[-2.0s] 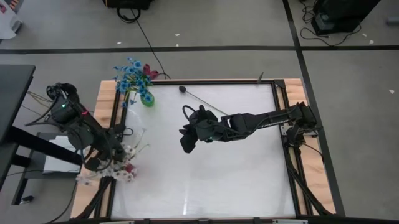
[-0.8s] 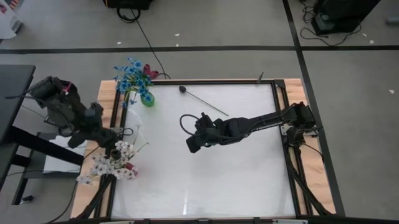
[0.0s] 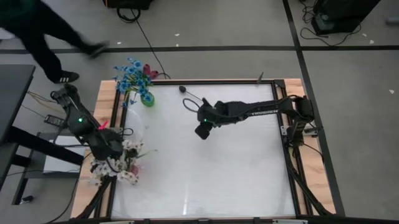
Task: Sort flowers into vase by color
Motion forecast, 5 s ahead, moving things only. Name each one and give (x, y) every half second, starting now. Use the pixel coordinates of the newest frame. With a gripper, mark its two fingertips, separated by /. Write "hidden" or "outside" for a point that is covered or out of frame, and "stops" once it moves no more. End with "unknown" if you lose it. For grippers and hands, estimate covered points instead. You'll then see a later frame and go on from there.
black tulip with green leaves: (131, 157) (133, 154) (121, 152) (118, 146) (121, 140) (125, 134) (137, 131) (151, 128) stops
robot's left gripper: (116, 161)/(114, 167) (116, 163)/(115, 168) (105, 156)/(102, 161) (112, 141)/(110, 146) (117, 137)/(117, 138) (120, 130)/(120, 130) (115, 105)/(114, 107) (115, 96)/(114, 100) (129, 117)/(128, 123) (131, 142)/(129, 148) (79, 173)/(75, 177)
robot's right gripper: (202, 124)/(206, 119) (202, 115)/(205, 110) (199, 118)/(201, 114) (196, 122)/(199, 118) (196, 126)/(199, 123) (195, 129)/(199, 126) (196, 122)/(200, 118) (203, 100)/(207, 96) (192, 120)/(194, 116) (173, 141)/(174, 135) (175, 138)/(178, 133)

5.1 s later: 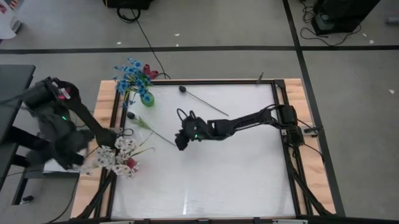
white blossom bunch: (113, 157) (113, 157) (112, 157) (117, 155) (122, 153) stops
robot's left gripper: (71, 168)/(67, 170) (94, 155)/(92, 157) (108, 150)/(106, 151) (118, 154)/(117, 156) (120, 157)/(120, 158) (125, 164)/(125, 165) (116, 168)/(115, 169) (98, 154)/(92, 159) (115, 100)/(113, 107) (112, 77)/(112, 83) (110, 72)/(111, 76)
robot's right gripper: (175, 136)/(179, 133) (177, 144)/(181, 140) (178, 149)/(182, 145) (178, 149)/(182, 146) (177, 150)/(182, 146) (177, 151)/(181, 147) (171, 151)/(175, 146) (170, 146)/(174, 141) (182, 124)/(187, 121) (200, 98)/(205, 94) (206, 103)/(210, 98)

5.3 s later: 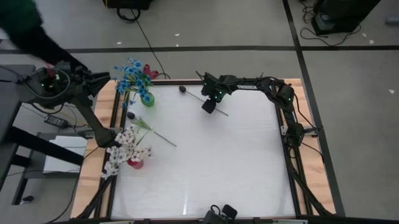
black flower with bare stem: (203, 101) (203, 101) (187, 91) (171, 106) (166, 119) (165, 118) (164, 114) (163, 115) (146, 110) (124, 116) (118, 131)
robot's left gripper: (111, 74)/(112, 78) (112, 75)/(113, 80) (117, 87)/(117, 92) (127, 101)/(129, 112) (150, 99)/(155, 111) (159, 105)/(162, 115) (158, 101)/(161, 110) (157, 99)/(160, 107) (158, 103)/(158, 104) (127, 105)/(127, 105) (114, 123)/(114, 123)
robot's right gripper: (208, 107)/(211, 103) (208, 107)/(208, 107) (193, 103)/(193, 103) (179, 122)/(179, 122) (174, 134)/(174, 134) (173, 130)/(173, 130) (172, 127)/(172, 127) (173, 128)/(173, 128) (174, 123)/(174, 119) (178, 124)/(180, 119) (178, 123)/(181, 118)

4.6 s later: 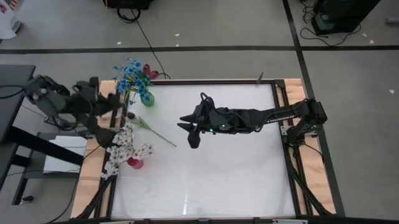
black flower with bare stem: (120, 118) (117, 134) (118, 139) (119, 144) (120, 149) (123, 152) (122, 155) (113, 153) (116, 142) (119, 145) (122, 146)
white blossom bunch: (126, 152) (126, 151) (125, 148) (124, 146) (123, 144) (125, 144) (126, 144) (126, 140) stops
robot's left gripper: (124, 106)/(124, 107) (110, 128)/(110, 128) (95, 136)/(95, 136) (109, 142)/(108, 142) (116, 148)/(116, 148) (113, 146)/(113, 146) (113, 146)/(113, 147) (92, 139)/(92, 139) (107, 126)/(107, 126) (108, 136)/(107, 137) (114, 140)/(113, 140)

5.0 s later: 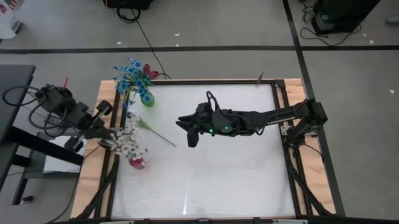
black flower with bare stem: (122, 147) (125, 143) (126, 157) (127, 173) (128, 171) (127, 168) (128, 165) (131, 156) (132, 147) (130, 151) (127, 153)
white blossom bunch: (125, 139) (130, 137) (129, 139) (128, 140) (128, 140) (128, 140) (127, 139) (127, 135) (125, 131) (122, 134) (120, 137)
pink vase: (137, 162) (138, 162) (138, 161) (138, 161) (138, 161) (138, 161) (138, 161) (137, 159) (135, 157) (131, 158) (129, 158)
robot's left gripper: (114, 140)/(113, 141) (118, 145)/(117, 146) (120, 162)/(120, 163) (129, 182)/(128, 182) (128, 178)/(128, 178) (127, 174)/(126, 174) (126, 176)/(126, 176) (135, 164)/(134, 164) (135, 141)/(135, 141) (137, 151)/(137, 151) (130, 155)/(130, 155)
robot's right gripper: (176, 122)/(179, 118) (176, 124)/(178, 120) (175, 128)/(177, 124) (176, 135)/(178, 130) (179, 137)/(181, 133) (179, 137)/(181, 133) (179, 137)/(181, 133) (178, 137)/(181, 133) (177, 137)/(179, 132) stops

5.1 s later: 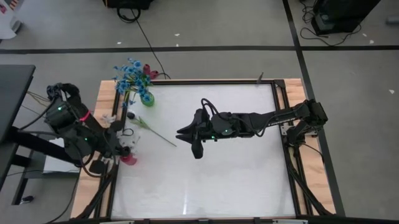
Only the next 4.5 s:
robot's left gripper: (129, 155)/(129, 155) (123, 153)/(118, 160) (121, 151)/(112, 162) (110, 137)/(102, 147) (93, 148)/(86, 155) (94, 148)/(88, 155) (95, 150)/(89, 156) (97, 155)/(92, 162) (100, 154)/(96, 161) (100, 154)/(96, 161)
robot's right gripper: (176, 136)/(177, 132) (176, 136)/(177, 131) (176, 138)/(178, 131) (173, 146)/(176, 139) (167, 150)/(170, 143) (146, 163)/(148, 152) (134, 160)/(136, 146) (137, 160)/(141, 148) (158, 144)/(161, 136) (160, 138)/(162, 132)

